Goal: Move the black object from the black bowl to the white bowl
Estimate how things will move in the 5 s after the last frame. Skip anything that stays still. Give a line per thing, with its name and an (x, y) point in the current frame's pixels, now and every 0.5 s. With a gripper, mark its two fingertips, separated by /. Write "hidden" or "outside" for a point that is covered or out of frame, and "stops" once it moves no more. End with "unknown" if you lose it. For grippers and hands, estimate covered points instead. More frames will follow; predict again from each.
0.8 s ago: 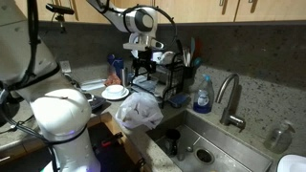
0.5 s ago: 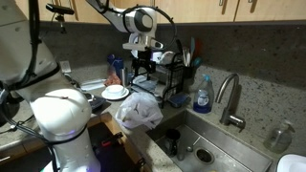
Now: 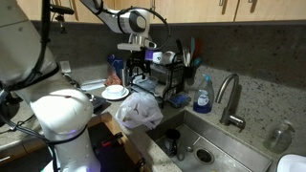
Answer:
gripper: (143, 79)/(131, 76) (133, 80)/(119, 79) (126, 84)/(111, 84) (123, 85)/(109, 86) (122, 85)/(108, 86) (113, 86)/(99, 86) (107, 86)/(93, 85) (103, 90)/(89, 90) (101, 96)/(88, 96) (99, 99)/(90, 99) (96, 99)/(95, 99)

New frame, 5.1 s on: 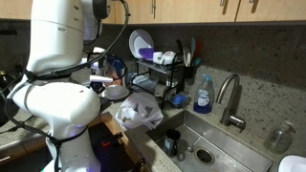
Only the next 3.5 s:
small black object: hidden (99, 95) (105, 89) (110, 85) hidden hidden hidden hidden
gripper: (95, 99)/(95, 99) (99, 95)/(98, 95) (106, 88)/(106, 88) (110, 85)/(110, 86) (113, 85)/(112, 85) (116, 84)/(109, 85) (114, 84)/(102, 85) (109, 83)/(96, 83)

